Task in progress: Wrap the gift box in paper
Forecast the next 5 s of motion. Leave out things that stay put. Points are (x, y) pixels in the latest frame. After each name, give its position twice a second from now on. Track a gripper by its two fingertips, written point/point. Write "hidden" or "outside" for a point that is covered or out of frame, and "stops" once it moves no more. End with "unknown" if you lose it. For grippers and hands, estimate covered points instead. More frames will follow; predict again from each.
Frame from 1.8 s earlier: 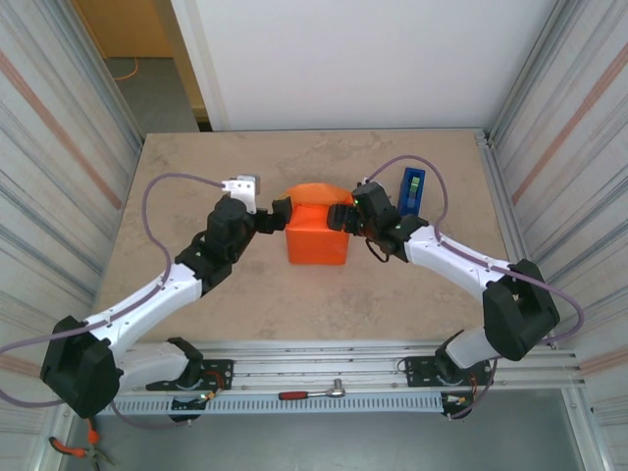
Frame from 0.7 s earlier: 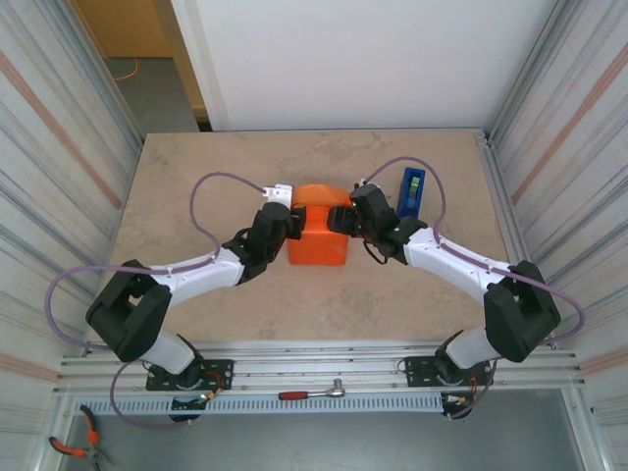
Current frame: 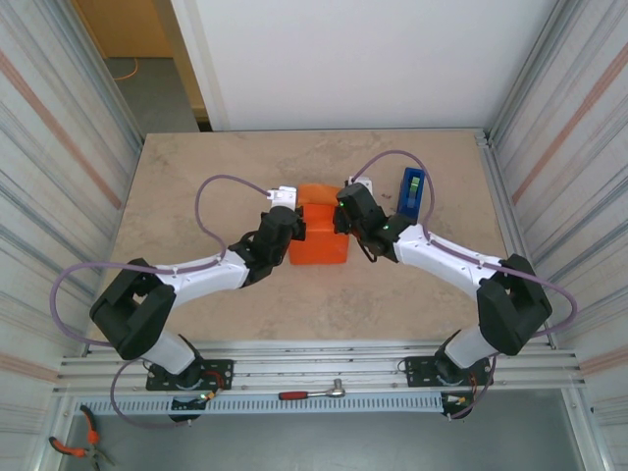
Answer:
robot's left gripper: (291, 205)/(297, 206) (294, 207)/(295, 207) (277, 197)/(306, 203) (261, 211)/(288, 214) (284, 204)/(288, 204) (285, 195)/(295, 196) (286, 188)/(292, 189) (264, 200)/(289, 203) (278, 196)/(303, 199) (276, 203)/(298, 205) (277, 203)/(298, 205)
robot's right gripper: (341, 211)/(346, 211) (345, 211)/(346, 211) (342, 213)/(343, 213) (342, 214)/(342, 214) (341, 214)/(342, 214) (340, 214)/(341, 214) (340, 214)/(341, 214) (340, 214)/(341, 214) (340, 213)/(340, 213) (327, 210)/(354, 211) (330, 219)/(356, 221)

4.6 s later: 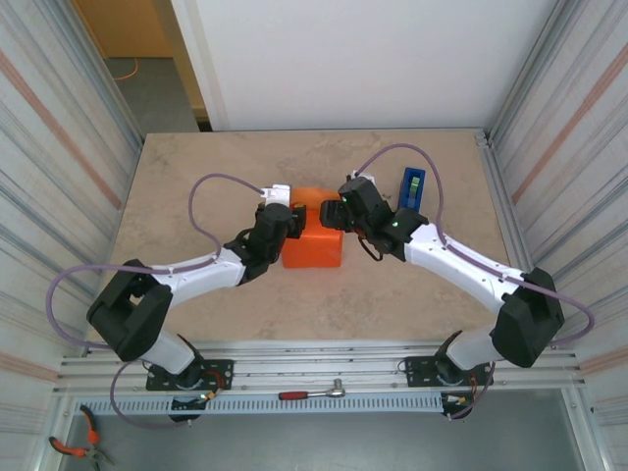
robot's left gripper: (276, 203)/(298, 205) (277, 203)/(299, 205) (266, 191)/(294, 192) (275, 208)/(301, 211) (272, 210)/(298, 211) (273, 210)/(298, 211) (274, 210)/(298, 211) (275, 211)/(299, 212) (276, 210)/(299, 211) (277, 210)/(300, 212) (267, 212)/(293, 213)
robot's right gripper: (328, 209)/(356, 210) (329, 218)/(355, 220) (331, 218)/(354, 221) (331, 219)/(354, 222) (335, 217)/(371, 220) (345, 220)/(378, 225) (336, 215)/(353, 217) (330, 204)/(343, 205) (339, 204)/(342, 204) (327, 211)/(361, 216) (324, 217)/(356, 223)

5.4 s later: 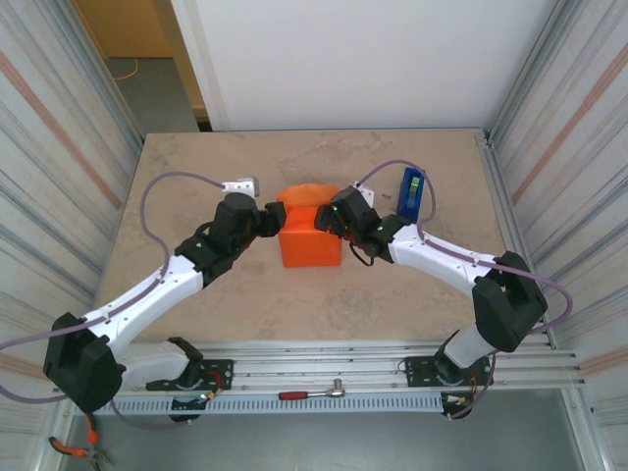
robot's left gripper: (256, 207)/(279, 206) (268, 217)/(288, 218) (279, 212)/(286, 213) (280, 208)/(288, 208) (284, 209)/(285, 209) (286, 206)/(287, 207) (285, 203)/(288, 204) (273, 202)/(297, 204) (279, 209)/(302, 211) stops
robot's right gripper: (324, 216)/(355, 224) (324, 217)/(354, 225) (322, 217)/(352, 225) (321, 217)/(351, 225) (321, 217)/(351, 225) (321, 217)/(351, 226) (321, 217)/(351, 226) (321, 218)/(351, 226) (322, 219)/(352, 227) (330, 217)/(358, 222) (336, 215)/(340, 215)

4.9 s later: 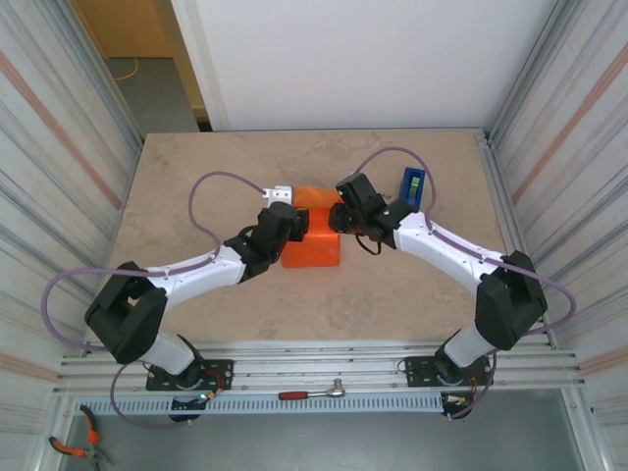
robot's left gripper: (281, 209)/(301, 211) (280, 209)/(300, 211) (280, 210)/(300, 211) (280, 210)/(299, 211) (280, 210)/(299, 212) (280, 210)/(299, 212) (280, 211)/(299, 212) (279, 212)/(299, 213) (278, 198)/(301, 199) (250, 189)/(274, 187) (253, 207)/(259, 206)
robot's right gripper: (335, 217)/(344, 218) (338, 212)/(338, 212) (351, 200)/(379, 210) (362, 213)/(362, 213) (343, 207)/(344, 207) (328, 210)/(328, 211) (321, 214)/(322, 214) stops

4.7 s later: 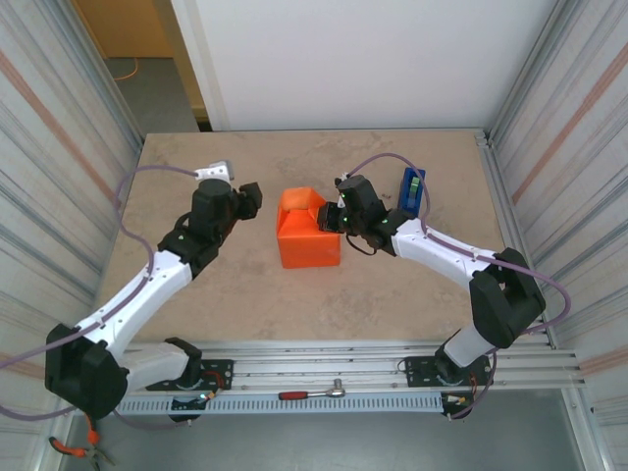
robot's left gripper: (235, 190)/(254, 186) (259, 213)/(265, 211) (272, 215)/(278, 214) (277, 207)/(284, 207) (287, 207)/(293, 207) (300, 217)/(306, 218) (298, 217)/(310, 216) (302, 218)/(313, 218) (304, 217)/(313, 217) (307, 218)/(320, 218) (308, 218)/(322, 217)
robot's right gripper: (320, 217)/(320, 217) (319, 218)/(320, 218) (319, 218)/(320, 218) (319, 218)/(319, 218) (319, 218)/(319, 218) (319, 219)/(319, 219) (319, 219)/(320, 219) (323, 221)/(323, 222) (334, 218)/(335, 218) (332, 229)/(333, 230) (332, 229)/(333, 229)

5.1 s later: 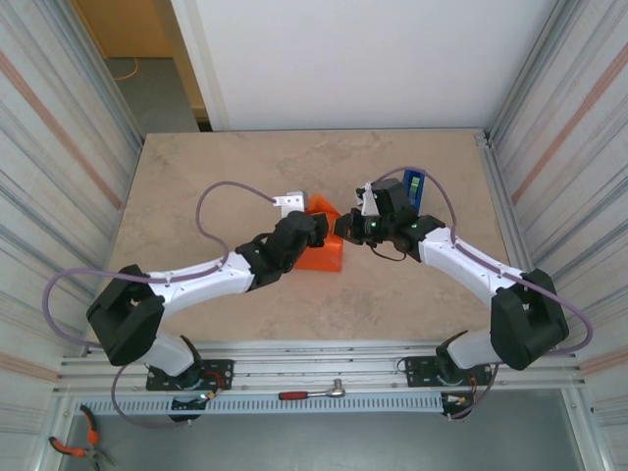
robot's left gripper: (307, 218)/(322, 217) (307, 218)/(321, 216) (308, 219)/(322, 219) (308, 219)/(322, 220) (308, 219)/(322, 219) (308, 219)/(322, 220) (308, 220)/(322, 220) (308, 219)/(323, 220) (309, 210)/(324, 212) (278, 183)/(291, 181) (271, 213)/(278, 212)
robot's right gripper: (332, 229)/(333, 230) (332, 229)/(333, 230) (334, 228)/(335, 228) (350, 188)/(350, 189) (322, 198)/(323, 199) (313, 211)/(313, 211) (321, 213)/(321, 213) stops

